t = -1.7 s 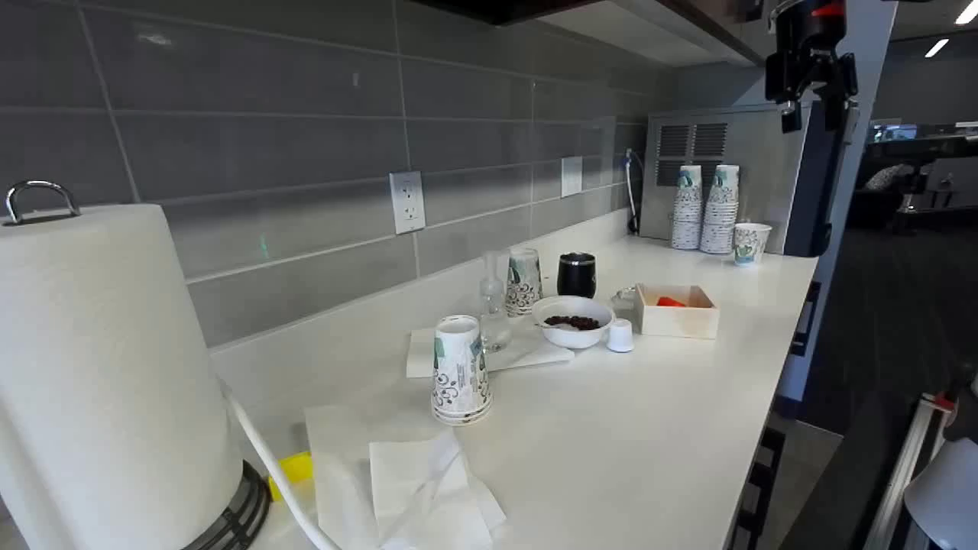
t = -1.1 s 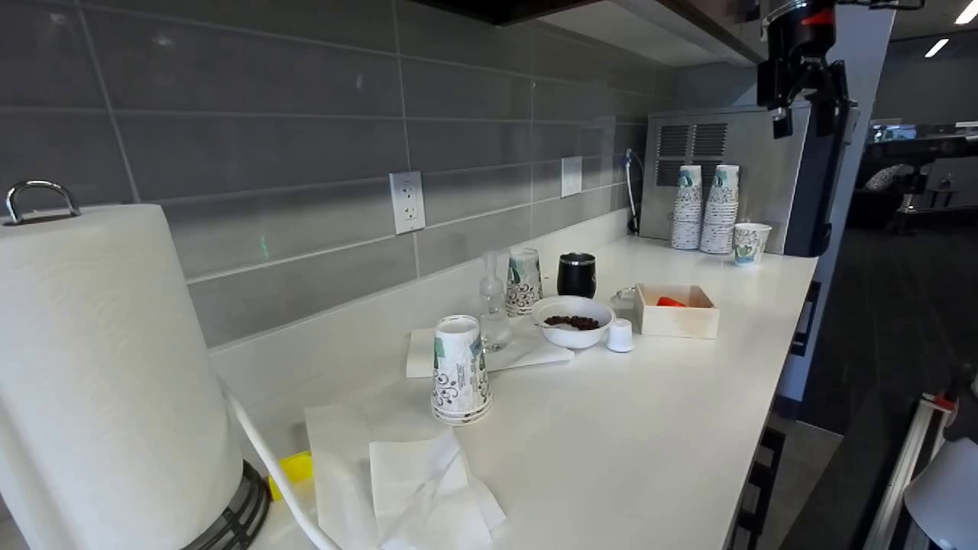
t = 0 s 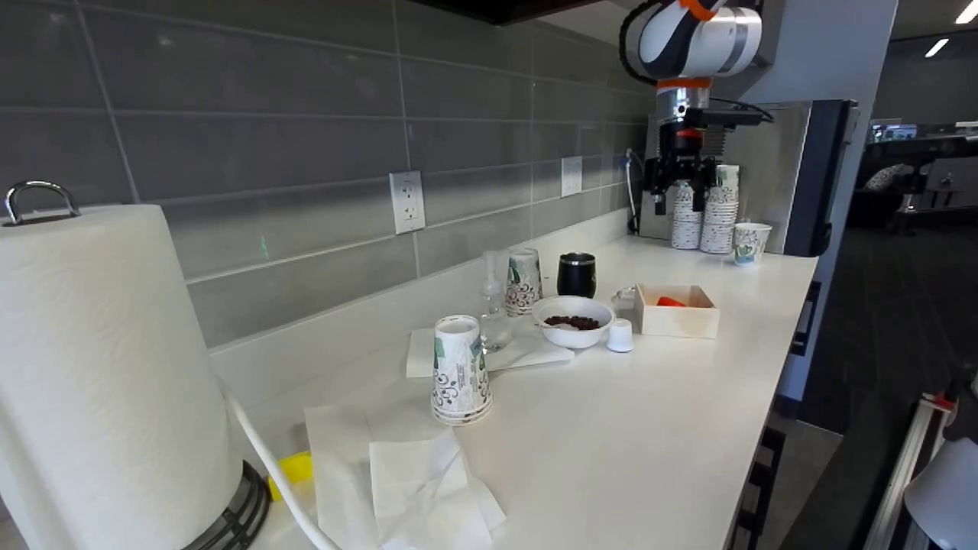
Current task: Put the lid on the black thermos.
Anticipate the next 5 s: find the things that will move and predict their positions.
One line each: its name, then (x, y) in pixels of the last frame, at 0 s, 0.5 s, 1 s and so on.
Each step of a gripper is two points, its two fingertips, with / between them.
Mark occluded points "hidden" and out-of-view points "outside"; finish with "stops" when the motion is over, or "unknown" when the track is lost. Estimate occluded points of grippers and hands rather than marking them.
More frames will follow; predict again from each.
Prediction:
gripper: (697, 212)/(662, 216) (669, 243)/(635, 246) (658, 265)/(625, 268) (653, 284)/(620, 287) (651, 288)/(617, 291) stops

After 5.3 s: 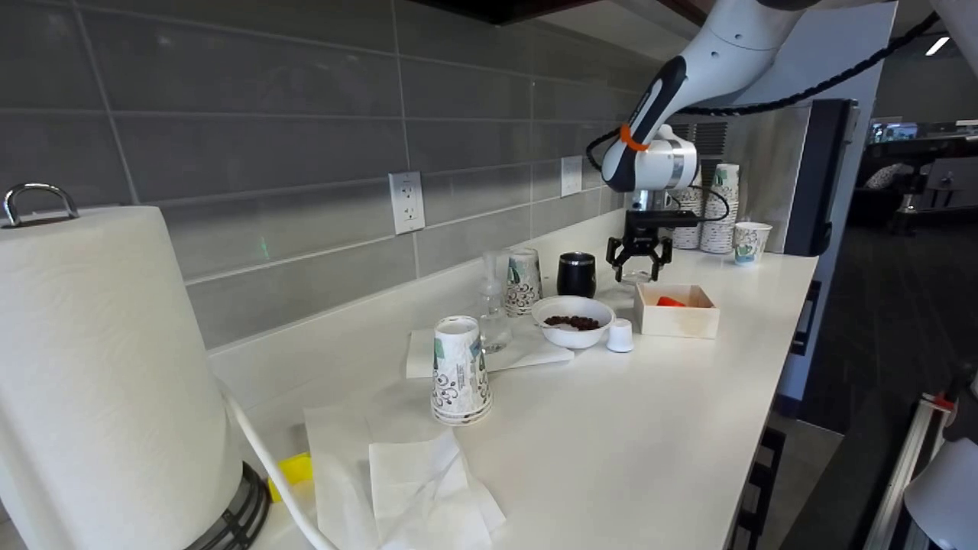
clear plastic lid: (636, 278) (635, 253) (618, 240) (598, 238) (590, 240) (584, 243) (582, 247) stops
gripper: (652, 280)/(620, 281) (654, 254)/(621, 254) (636, 239)/(603, 239) (612, 238)/(580, 238) (605, 240)/(573, 240) (599, 247)/(567, 247) stops

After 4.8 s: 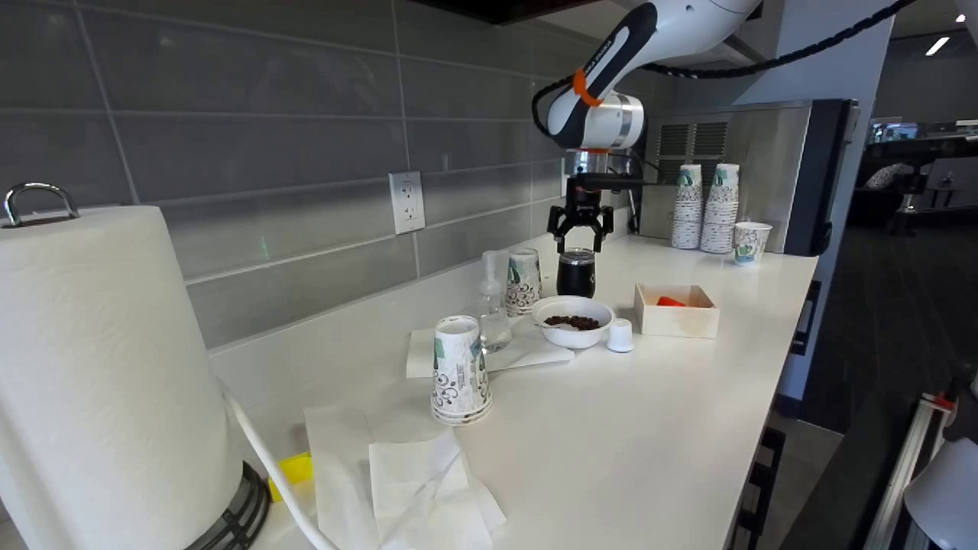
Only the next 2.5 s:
gripper: (596, 251)/(563, 254) (597, 244)/(564, 246) (610, 240)/(576, 242) (639, 239)/(603, 241) (669, 243)/(632, 246) (688, 243)/(652, 247)

